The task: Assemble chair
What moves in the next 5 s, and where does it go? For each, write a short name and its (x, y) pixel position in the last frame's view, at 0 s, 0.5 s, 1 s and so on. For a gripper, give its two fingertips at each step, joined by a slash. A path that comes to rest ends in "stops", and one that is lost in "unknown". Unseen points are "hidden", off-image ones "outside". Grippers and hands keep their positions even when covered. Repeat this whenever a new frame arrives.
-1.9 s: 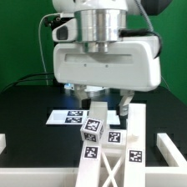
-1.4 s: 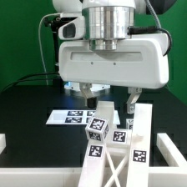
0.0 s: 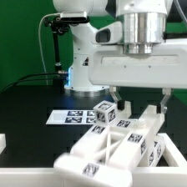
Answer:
white chair assembly: (115, 146) (117, 141) (118, 139) stops
gripper: (124, 110)/(158, 112) (131, 118)/(165, 121) (137, 97)/(172, 97) (140, 95)/(174, 96) (141, 84)/(172, 84) (128, 96)/(156, 97) (127, 102)/(154, 104) (122, 117)/(147, 120) (123, 120)/(148, 124) (124, 122)/(150, 123) (124, 122)/(150, 124)

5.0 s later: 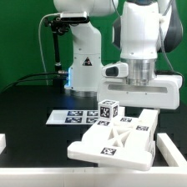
white tagged cube nut: hidden hidden hidden hidden (140, 92) (140, 87) (142, 82) (145, 77) (145, 84) (148, 100) (146, 105)
gripper: (124, 122)/(150, 124) (129, 122)/(145, 124) (131, 123)/(142, 123) (133, 117)/(144, 118) (134, 84)/(147, 84) (133, 79)/(147, 79) (134, 78)/(148, 77) (137, 70)/(153, 69) (137, 75)/(153, 75) (140, 96)/(156, 95) (138, 99)/(154, 98)

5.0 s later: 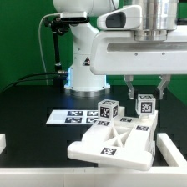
white tagged cube nut: (146, 105) (145, 106) (145, 109) (145, 110) (146, 110) (146, 110) (146, 110) (148, 110) (147, 110) (148, 111) (149, 111)
gripper: (138, 99)/(154, 98) (137, 100)/(153, 100) (137, 103)/(153, 103) (135, 104)/(155, 104) (127, 104)/(163, 104) (129, 105)/(166, 107) (134, 109)/(165, 111) (141, 109)/(158, 110) (142, 108)/(158, 110) (144, 109)/(155, 112) (143, 108)/(158, 113)

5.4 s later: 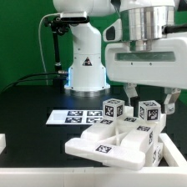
white chair assembly: (120, 138) (120, 138) (120, 138) (121, 139) (124, 140) (130, 141) (131, 141) (131, 141) (131, 141) (132, 141) (139, 142)
white tagged cube nut: (150, 111) (150, 111) (150, 111) (148, 112) (150, 112) (156, 112) (157, 112) (157, 112) (156, 112) (155, 112) (159, 113)
gripper: (138, 107)/(164, 113) (136, 108)/(172, 109) (130, 112)/(167, 110) (140, 111)/(157, 111) (146, 110)/(160, 112) (148, 110)/(160, 112) (139, 108)/(174, 112) (138, 111)/(176, 111) (143, 111)/(167, 111) (148, 110)/(164, 112) (153, 110)/(166, 113)

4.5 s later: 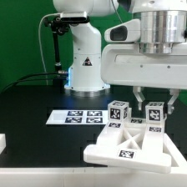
white chair assembly: (132, 141) (139, 142) (144, 143) (144, 143) (144, 143) (144, 143) (146, 143) (150, 143) (154, 143) stops
white tagged cube nut: (155, 112) (159, 113) (163, 113) (163, 113) (163, 113) (163, 113) (164, 114) (166, 113) (168, 113) stops
gripper: (148, 110)/(164, 112) (153, 110)/(166, 113) (158, 110)/(166, 113) (152, 108)/(179, 116) (147, 112)/(183, 114) (145, 111)/(183, 113) (156, 111)/(172, 113) (159, 111)/(173, 114) (163, 110)/(174, 114) (157, 110)/outside (153, 112)/outside

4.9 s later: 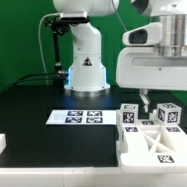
gripper: (155, 112)/outside (151, 114)/(184, 114) (160, 114)/(176, 115) (160, 113)/(175, 115) (154, 112)/(181, 117) (153, 113)/outside (154, 115)/(185, 114) (162, 115)/(177, 115) (162, 114)/(179, 115) (161, 113)/(178, 116) (156, 114)/outside

